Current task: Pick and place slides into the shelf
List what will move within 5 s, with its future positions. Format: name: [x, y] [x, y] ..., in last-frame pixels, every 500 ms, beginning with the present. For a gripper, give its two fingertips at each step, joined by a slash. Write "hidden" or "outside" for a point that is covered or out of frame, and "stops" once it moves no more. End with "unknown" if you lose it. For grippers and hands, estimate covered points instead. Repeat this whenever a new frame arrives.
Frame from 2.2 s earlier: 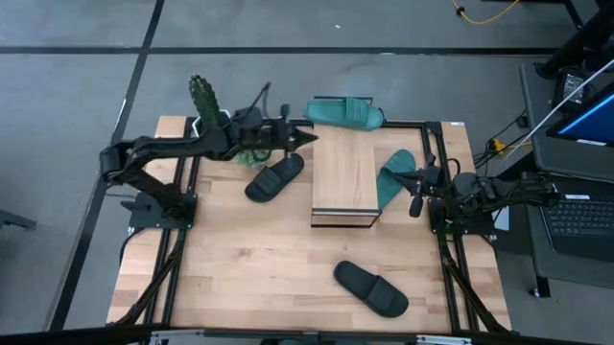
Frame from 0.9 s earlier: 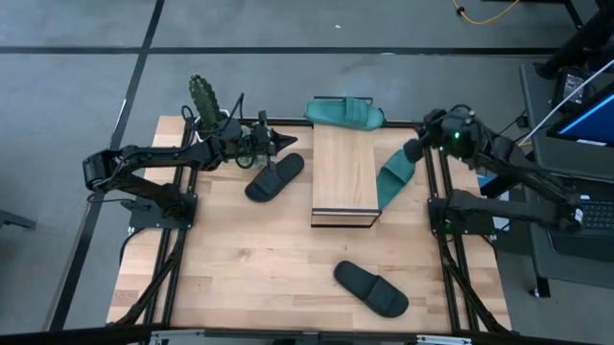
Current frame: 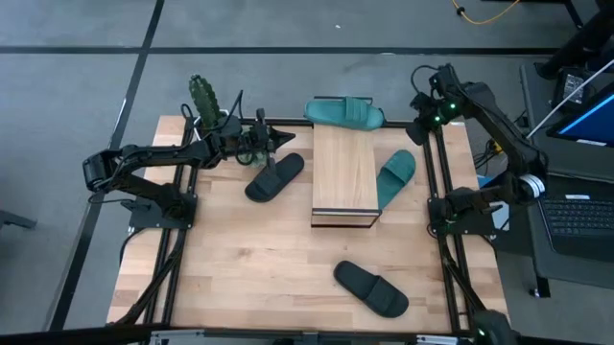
robot's right gripper: [408, 133]/[408, 133] [404, 145]/[404, 145] [403, 146]/[405, 144] [402, 156]/[407, 152] [400, 160]/[405, 157] [400, 160]/[404, 156] [400, 161]/[404, 157] [394, 166]/[398, 162] [395, 169]/[398, 165] [398, 170]/[399, 168] [399, 170]/[399, 170]

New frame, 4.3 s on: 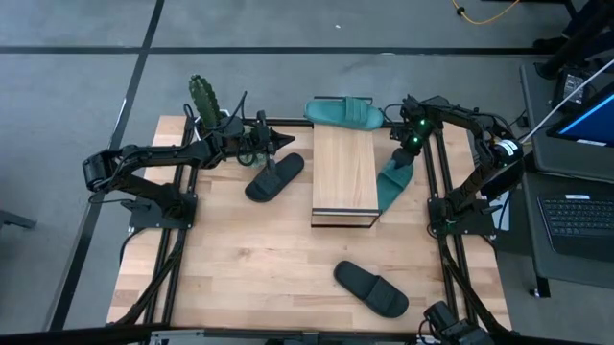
teal slide sandal: [390, 186] [389, 188] [388, 189] [388, 190] [388, 190] [387, 191] [386, 193] [386, 196] [388, 191] [392, 180] [401, 163]
robot's right gripper: [396, 170]/[399, 166] [399, 170]/[399, 170] [395, 168]/[396, 167] [392, 168]/[396, 165] [391, 170]/[395, 167] [389, 172]/[393, 170] [391, 176]/[393, 175] [394, 177]/[394, 177] [394, 171]/[394, 171] [398, 162]/[398, 162] [406, 146]/[406, 146]

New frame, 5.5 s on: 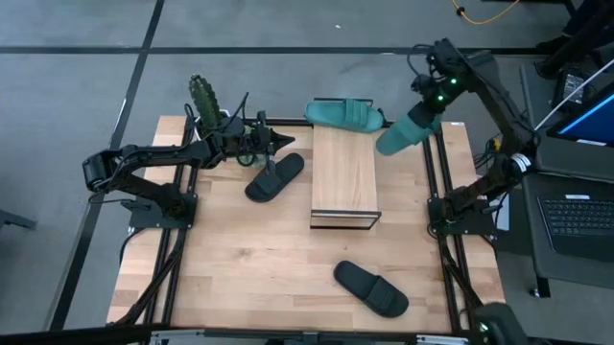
teal slide sandal: [409, 130] [414, 126] [415, 118] [413, 114] [405, 110] [379, 115] [359, 130] [348, 146] [342, 152] stops
robot's right gripper: [415, 120]/[415, 120] [425, 117]/[426, 117] [428, 112]/[428, 112] [437, 99]/[437, 99] [421, 103]/[421, 103] [401, 109]/[401, 108] [377, 126]/[377, 126] [369, 140]/[369, 140] [360, 146]/[360, 146] stops

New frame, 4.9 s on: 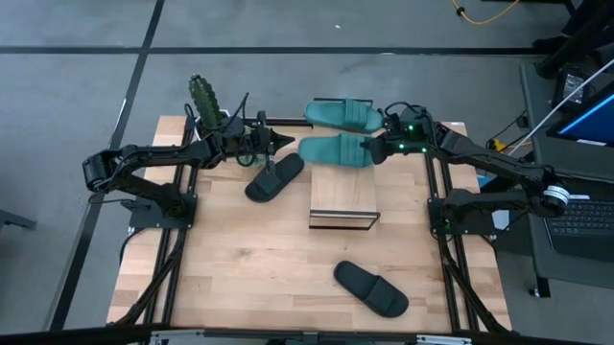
robot's right gripper: [361, 145]/[361, 145] [365, 144]/[365, 144] [364, 144]/[367, 141] [363, 138]/[367, 132] [369, 126]/[374, 121] [364, 120]/[369, 118] [364, 121]/[369, 119] [363, 120]/[368, 118] [363, 120]/[368, 118] [357, 119]/[362, 117] [358, 118]/[361, 117]

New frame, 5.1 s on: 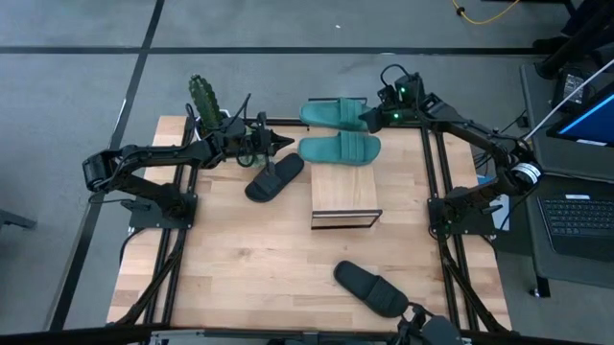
robot's right gripper: [359, 118]/[361, 117] [363, 113]/[363, 113] [368, 108]/[368, 108] [369, 112]/[370, 112] [367, 112]/[371, 110] [373, 99]/[378, 98] [371, 95]/[376, 93] [371, 103]/[375, 102] [371, 107]/[375, 106] [365, 111]/[369, 110] [363, 111]/[366, 111]

